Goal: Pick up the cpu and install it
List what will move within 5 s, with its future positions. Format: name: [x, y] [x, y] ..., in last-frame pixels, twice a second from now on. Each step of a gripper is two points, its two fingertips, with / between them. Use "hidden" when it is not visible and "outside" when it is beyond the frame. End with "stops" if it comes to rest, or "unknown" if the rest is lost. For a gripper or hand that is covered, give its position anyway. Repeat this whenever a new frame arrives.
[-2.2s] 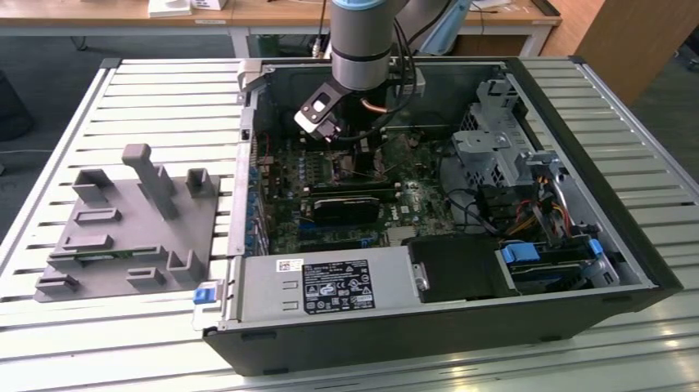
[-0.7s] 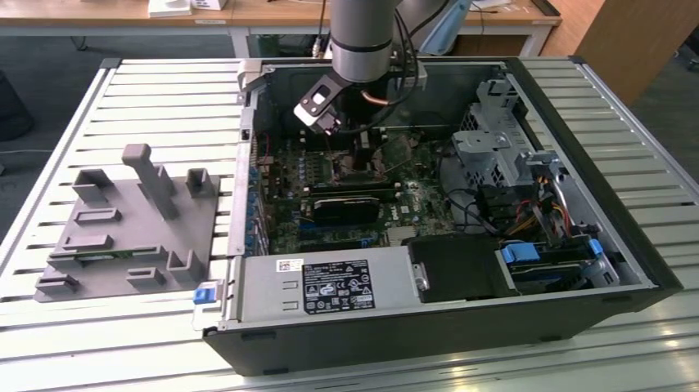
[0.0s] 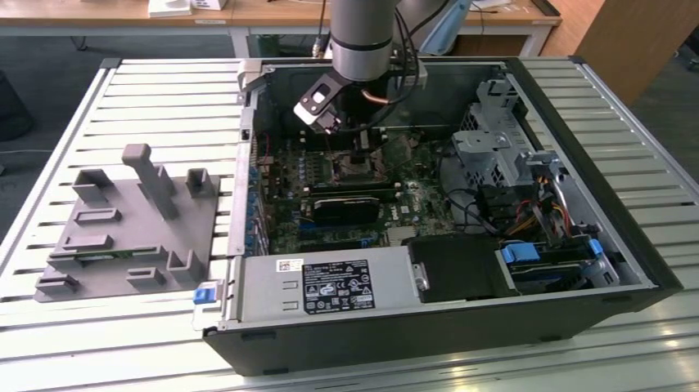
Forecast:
gripper: [358, 171]/[357, 166] [358, 168]/[358, 168] [358, 167]/[358, 166] [358, 166]/[358, 165] [358, 164]/[358, 163] [359, 160]/[358, 160] [359, 153]/[359, 153] [360, 144]/[360, 144] [360, 146]/[360, 145] [365, 146]/[365, 146] [377, 146]/[377, 146]

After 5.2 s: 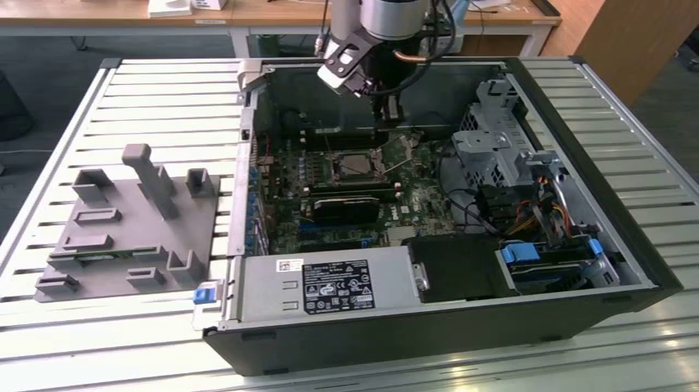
gripper: [380, 146]/[380, 146] [387, 147]/[387, 146] [389, 147]/[389, 147] [391, 148]/[391, 147] [394, 147]/[394, 147] [398, 147]/[398, 147] [401, 147]/[401, 147] [405, 147]/[405, 147] [412, 148]/[412, 148] [416, 148]/[416, 148] [419, 148]/[418, 148]

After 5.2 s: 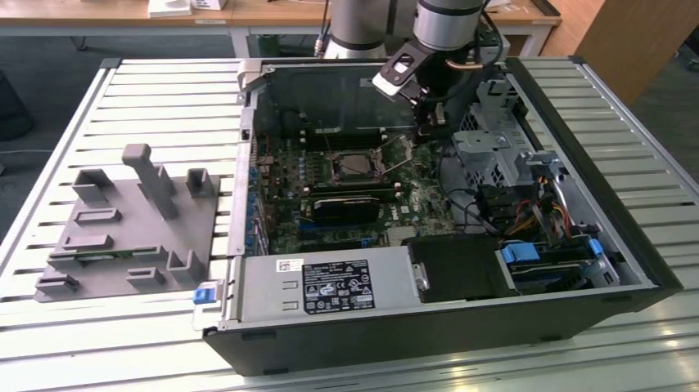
metal CPU socket load plate: [395, 151] [395, 151] [395, 151] [395, 151] [394, 151] [392, 150] [391, 150] [389, 149] [387, 149] stops
gripper: [419, 148]/[419, 148] [421, 149]/[420, 149] [421, 151]/[421, 150] [421, 153]/[421, 153] [420, 153]/[420, 153] [417, 153]/[417, 152] [414, 152]/[413, 151] [410, 152]/[409, 151] [405, 152]/[405, 152] [400, 152]/[400, 152] [396, 152]/[396, 152]

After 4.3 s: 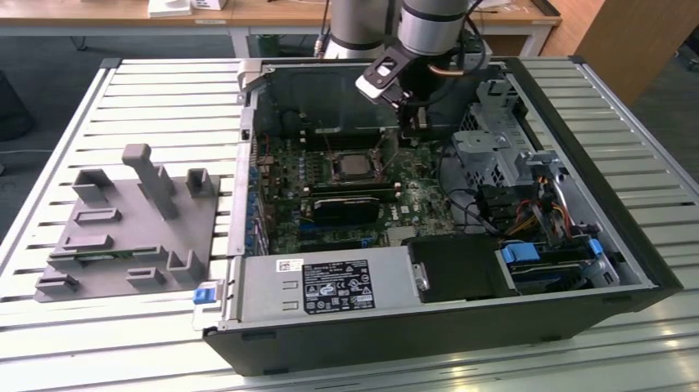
metal CPU socket load plate: [386, 148] [383, 148] [380, 148] [376, 148] [371, 149] [366, 151] [360, 160] [356, 164] stops
gripper: [402, 152]/[402, 152] [398, 152]/[398, 152] [393, 153]/[393, 152] [388, 153]/[388, 153] [382, 153]/[382, 153] [376, 154]/[376, 154] [371, 155]/[371, 155] [367, 156]/[367, 155] [366, 156]/[366, 156] [361, 157]/[361, 156] [359, 157]/[359, 157]

